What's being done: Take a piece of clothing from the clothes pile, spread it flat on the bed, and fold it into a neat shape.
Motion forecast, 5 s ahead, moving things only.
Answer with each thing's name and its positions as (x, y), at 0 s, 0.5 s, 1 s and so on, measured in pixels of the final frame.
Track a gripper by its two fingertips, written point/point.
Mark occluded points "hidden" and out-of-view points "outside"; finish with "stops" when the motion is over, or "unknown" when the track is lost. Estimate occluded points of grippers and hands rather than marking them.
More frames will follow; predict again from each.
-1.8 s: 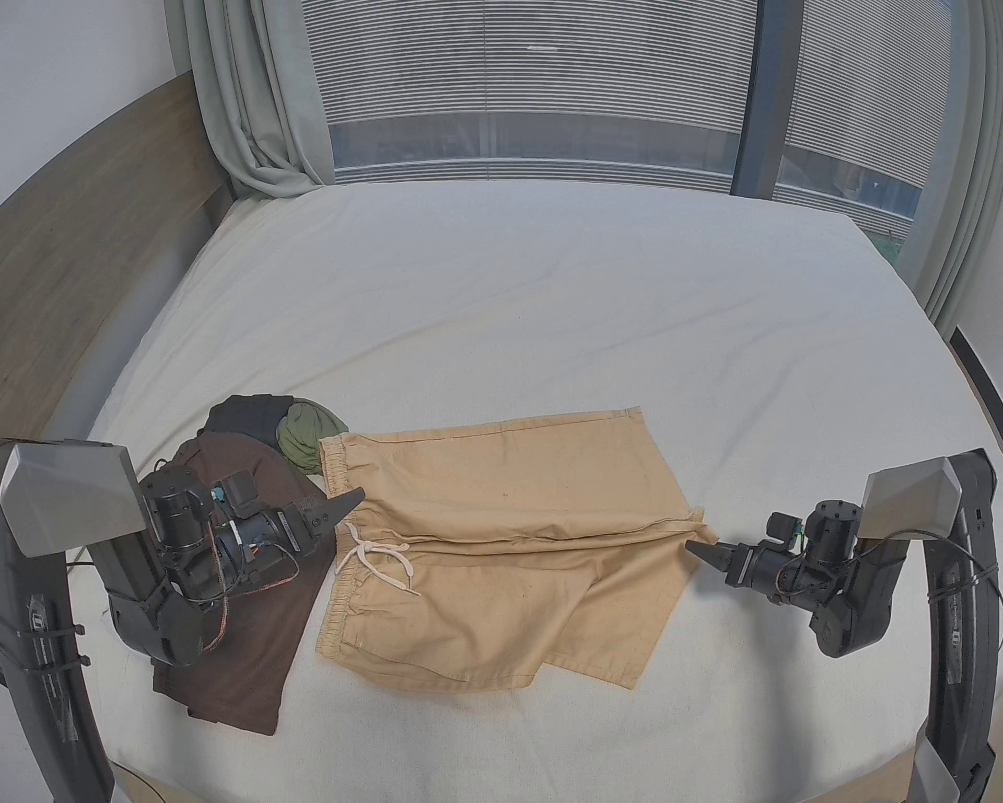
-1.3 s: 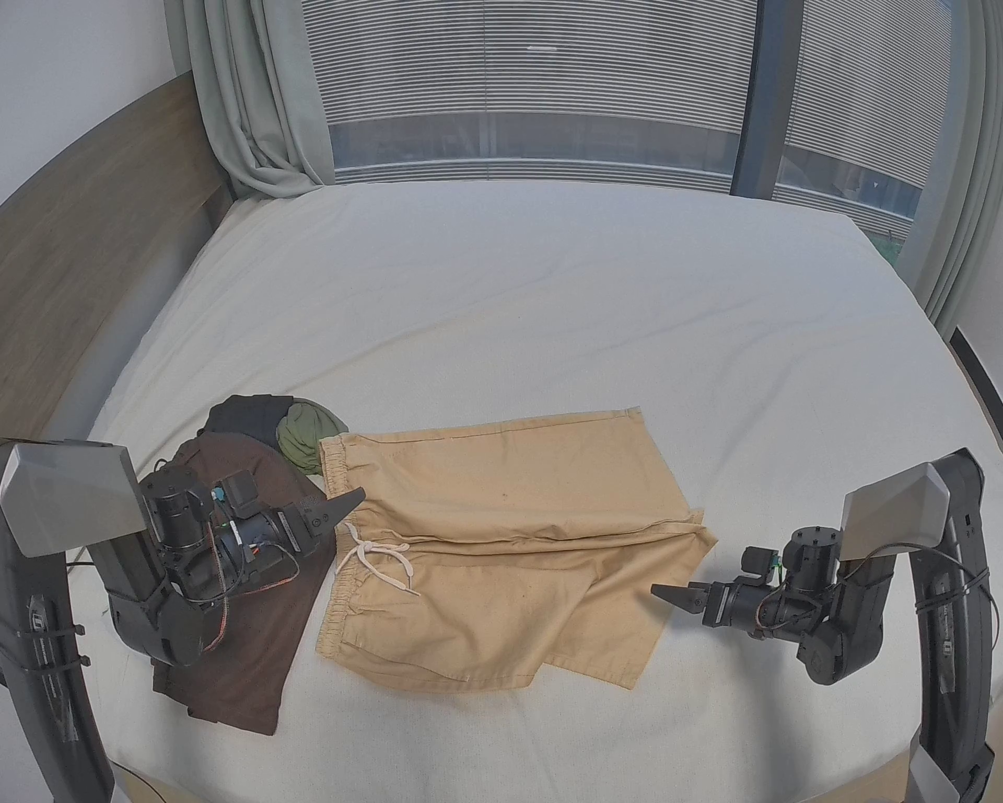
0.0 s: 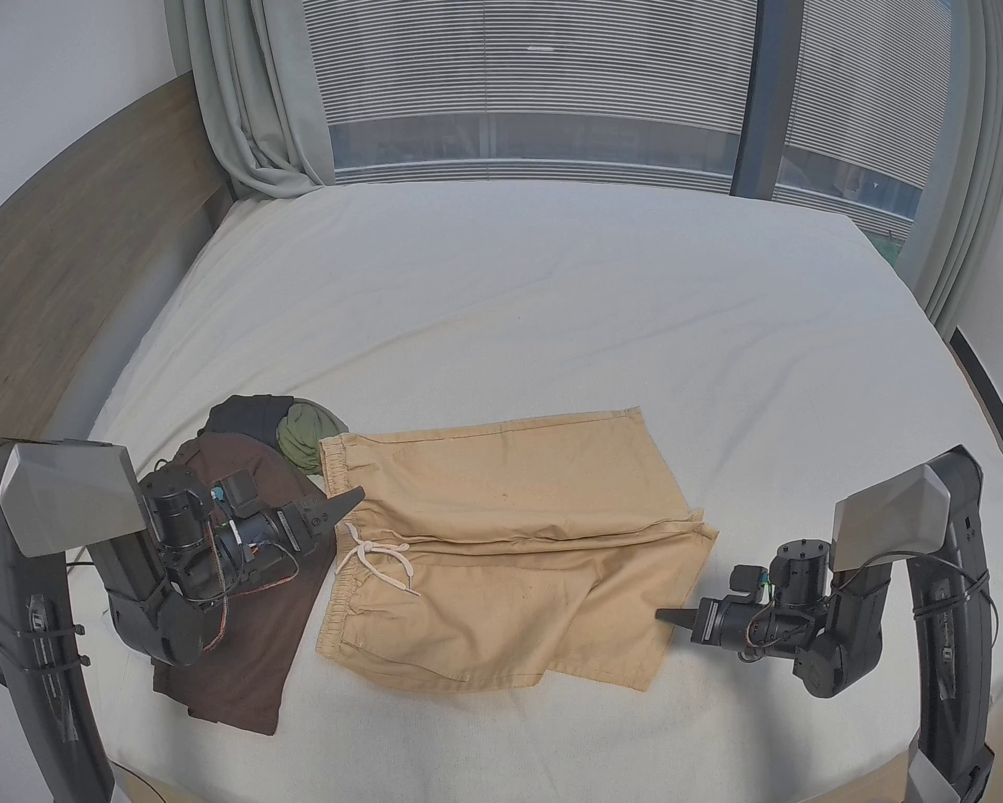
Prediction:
robot's left gripper: (316, 496)/(360, 491) (315, 496)/(358, 492) (315, 507)/(358, 502) (316, 568)/(359, 561) (315, 619)/(360, 611) (320, 641)/(367, 632) (339, 640)/(345, 639) stops
robot's right gripper: (659, 609)/(661, 609) (692, 603)/(694, 603) (703, 599)/(707, 600) (690, 582)/(728, 593) (690, 580)/(728, 590) (691, 578)/(728, 589) (691, 586)/(729, 597) (686, 629)/(727, 630) (674, 661)/(718, 657) (667, 671)/(708, 667) (688, 669)/(690, 669)

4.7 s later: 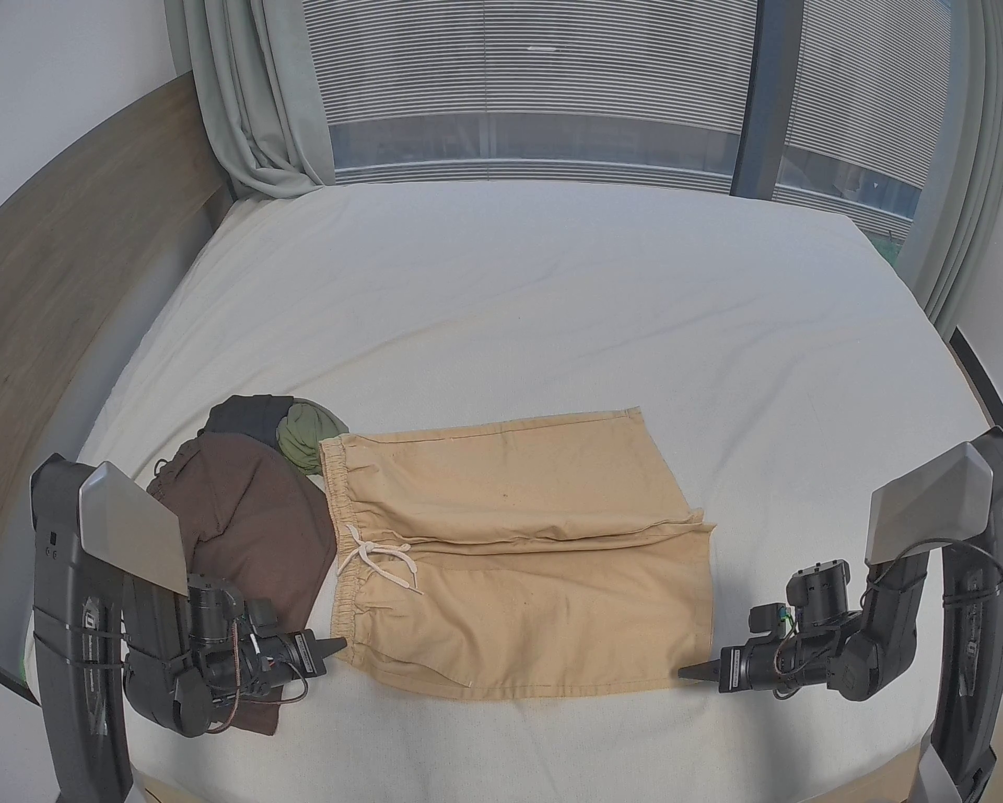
tan drawstring shorts: (517, 554) (519, 557) (520, 568) (520, 571) (519, 565) (517, 557) (516, 547) (516, 534) (517, 521) (520, 508) (522, 500)
robot's left gripper: (342, 642)/(345, 641) (343, 640)/(346, 639) (329, 648)/(332, 648) (325, 670)/(328, 670) (329, 630)/(331, 629) (332, 606)/(334, 605) (331, 587)/(333, 586) (327, 566)/(329, 564) (322, 549)/(324, 547) (317, 532)/(319, 530) (305, 505)/(307, 502)
robot's right gripper: (680, 670)/(697, 668) (692, 674)/(694, 673) (706, 686)/(708, 685) (709, 686)/(711, 686) (710, 661)/(712, 661) (709, 620)/(711, 620) (711, 581)/(713, 581) (715, 547)/(717, 548) (720, 534)/(722, 534) (727, 476)/(729, 477) (723, 427)/(725, 429)

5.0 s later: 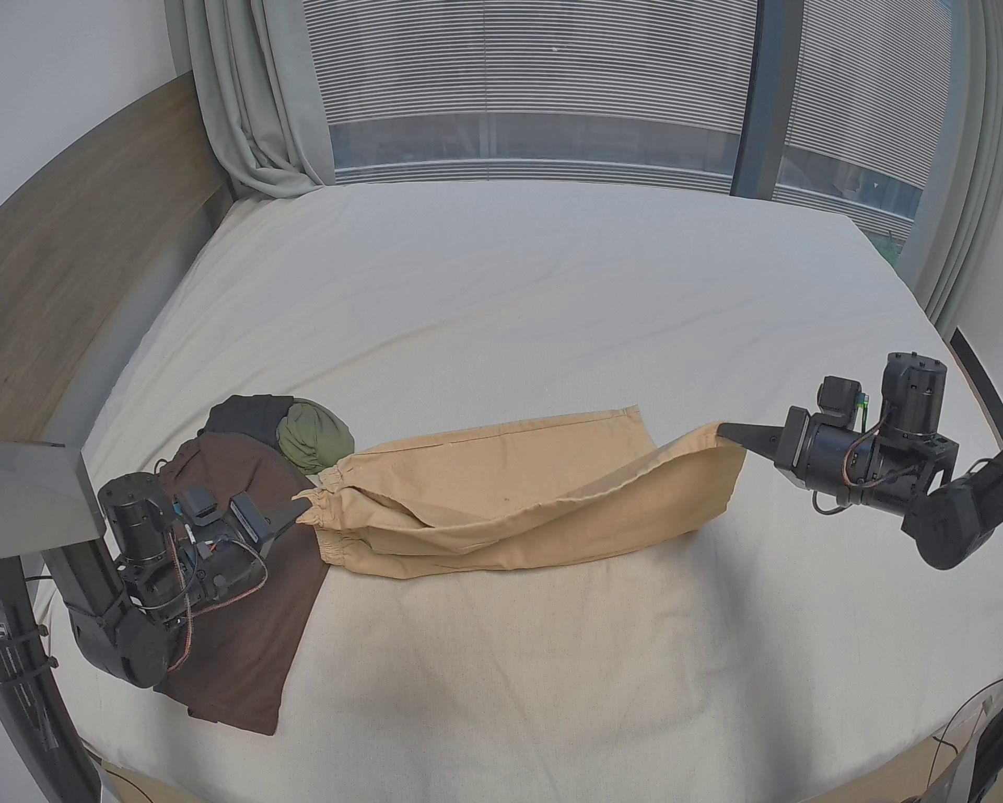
robot's left gripper: (305, 505)/(307, 502) (300, 495)/(302, 492) (302, 491)/(304, 488) (304, 482)/(305, 479) (302, 475)/(303, 472) (304, 467)/(305, 464) (302, 472)/(310, 455) (290, 475)/(312, 433) (304, 470)/(329, 426) (318, 481)/(355, 451) (317, 493)/(363, 477)
robot's right gripper: (723, 427)/(725, 429) (713, 395)/(715, 397) (694, 378)/(696, 380) (680, 365)/(682, 367) (663, 368)/(665, 370) (653, 379)/(656, 381) (647, 374)/(655, 381) (636, 373)/(673, 401) (649, 424)/(688, 452) (654, 459)/(689, 484) (628, 508)/(666, 529)

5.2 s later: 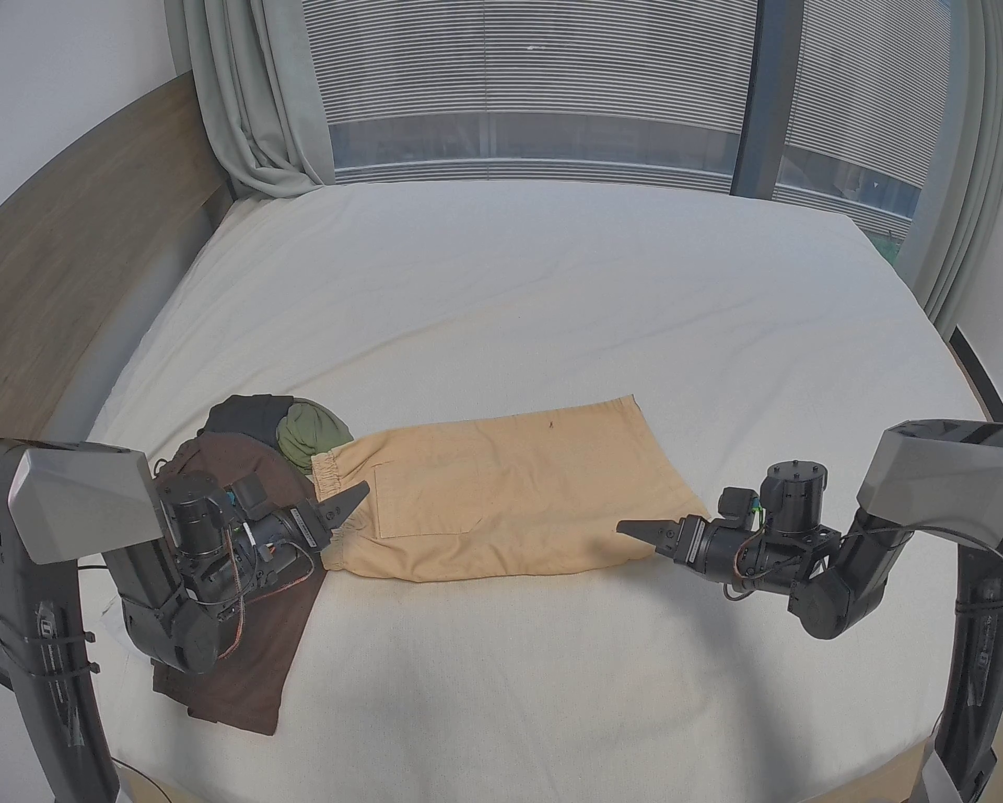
tan drawstring shorts: (506, 494) (506, 494) (506, 494) (506, 494) (506, 494) (506, 494) (508, 496) (527, 511) (557, 543) (576, 566) (578, 571)
robot's right gripper: (622, 522)/(660, 542) (614, 540)/(652, 559) (608, 547)/(646, 565) (600, 546)/(639, 564) (582, 529)/(620, 549) (566, 514)/(604, 538) (584, 537)/(588, 539) (609, 553)/(613, 554) (648, 593)/(652, 594) (674, 618)/(678, 618) (657, 638)/(707, 641)

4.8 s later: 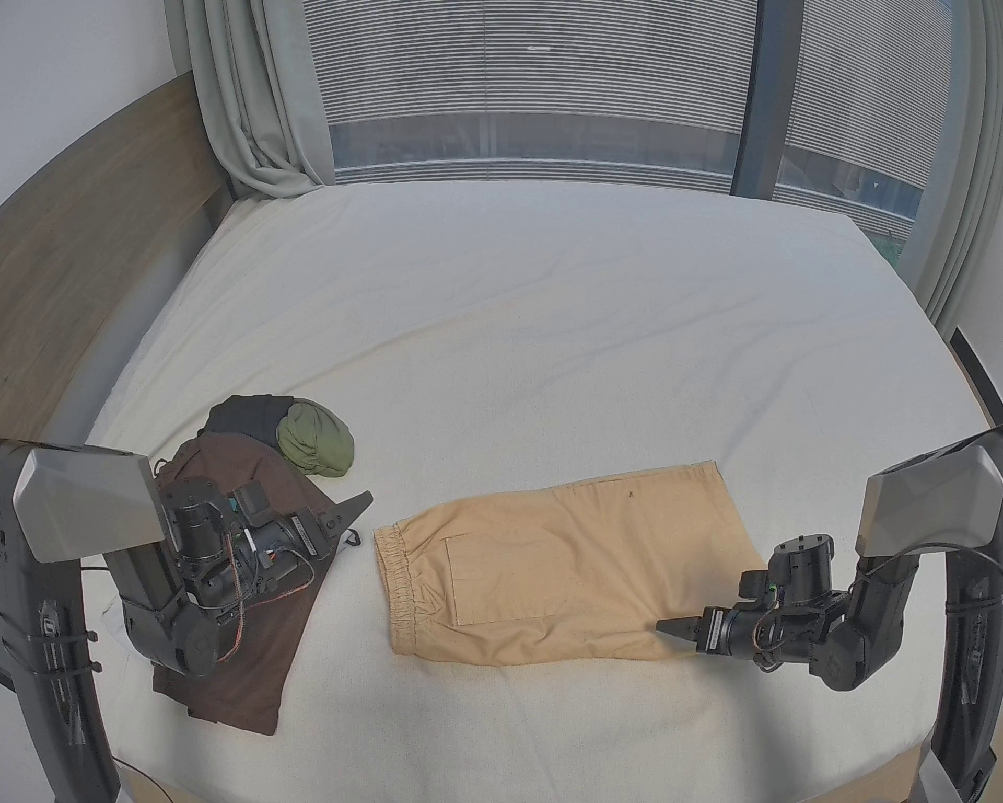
tan drawstring shorts: (578, 571) (578, 571) (578, 571) (578, 571) (578, 571) (578, 571) (578, 571) (578, 571) (570, 568) (561, 568) (542, 574)
robot's left gripper: (322, 508)/(368, 496) (329, 518)/(374, 503) (339, 534)/(386, 521) (343, 535)/(390, 524) (356, 557)/(401, 544) (379, 579)/(423, 567) (393, 585)/(438, 575) (407, 587)/(435, 580) (406, 569)/(412, 567) (395, 564)/(401, 562) (350, 570)/(355, 567)
robot's right gripper: (662, 621)/(693, 625) (646, 677)/(696, 671) (638, 646)/(680, 634) (672, 562)/(709, 556) (686, 534)/(722, 532) (682, 538)/(719, 537) (681, 540)/(718, 538) (680, 541)/(716, 539) (678, 545)/(715, 544) (677, 549)/(714, 547) (670, 560)/(708, 557)

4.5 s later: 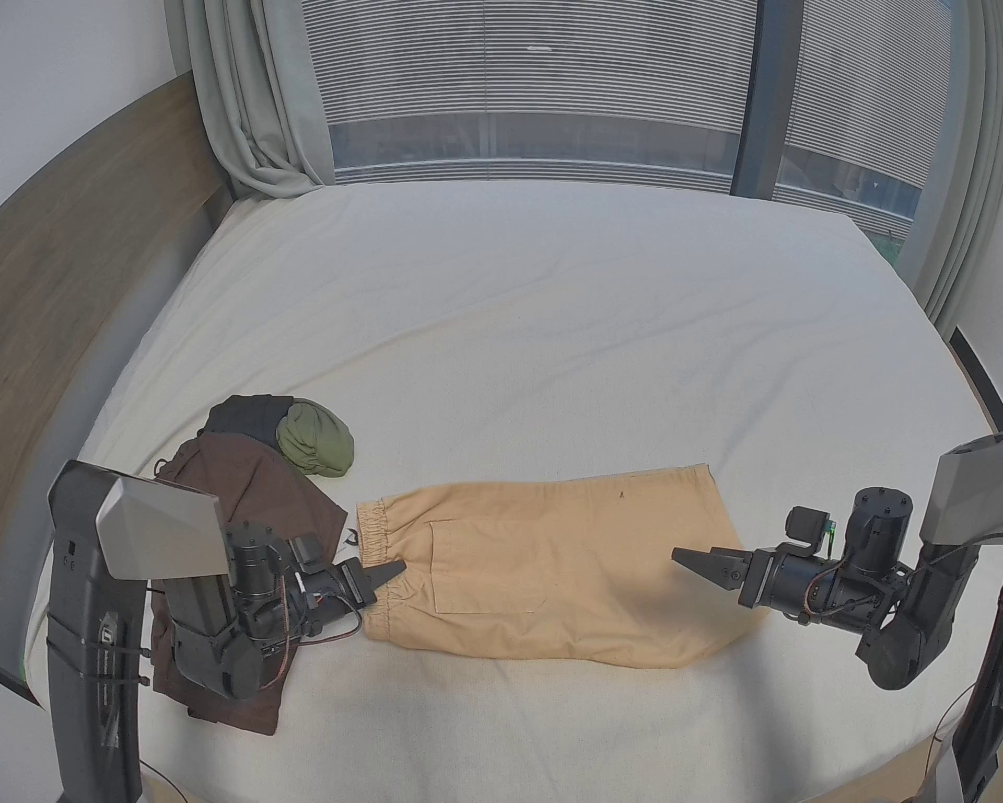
tan drawstring shorts: (561, 568) (542, 574) (523, 580) (529, 581) (552, 579) (575, 577) (587, 581) (594, 583) stops
robot's left gripper: (395, 564)/(401, 562) (350, 570)/(355, 567) (334, 562)/(338, 559) (389, 535)/(394, 532) (459, 511)/(464, 508) (502, 523)/(508, 519) (546, 535)/(552, 532) (574, 554)/(580, 551) (581, 559)/(589, 555) (551, 557)/(594, 536) (477, 542)/(518, 521)
robot's right gripper: (677, 549)/(714, 547) (670, 560)/(708, 557) (661, 570)/(700, 566) (654, 578)/(693, 572) (657, 567)/(696, 564) (664, 550)/(702, 549) (673, 534)/(709, 537) (681, 522)/(716, 528) (682, 521)/(717, 527) (682, 522)/(716, 529) (679, 538)/(714, 544)

